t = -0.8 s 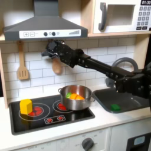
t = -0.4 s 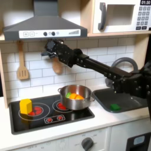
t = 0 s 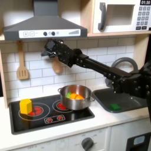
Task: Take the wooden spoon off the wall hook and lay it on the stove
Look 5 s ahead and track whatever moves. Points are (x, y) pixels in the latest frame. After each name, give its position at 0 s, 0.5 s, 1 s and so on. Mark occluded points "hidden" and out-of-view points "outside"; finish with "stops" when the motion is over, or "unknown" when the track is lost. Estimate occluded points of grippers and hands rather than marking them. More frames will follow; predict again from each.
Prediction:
wooden spoon: (55, 59) (55, 60) (56, 61) (55, 65) (54, 71) (53, 77) (51, 84) (45, 91) (43, 95) (43, 98) (38, 100)
gripper: (50, 52) (51, 53) (53, 53) (52, 55) (50, 61) (49, 66) (47, 74) (38, 81) (36, 87) (37, 91) (33, 92)

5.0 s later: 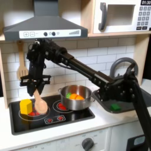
wooden spoon: (38, 100) (40, 107) (42, 113) (47, 114) (51, 111) (52, 106) (51, 104) (50, 105) (49, 107) stops
gripper: (33, 92) (35, 104) (38, 106) (43, 108) (47, 104) (47, 99) (45, 98) (48, 98) (45, 89) (47, 80) (58, 80)

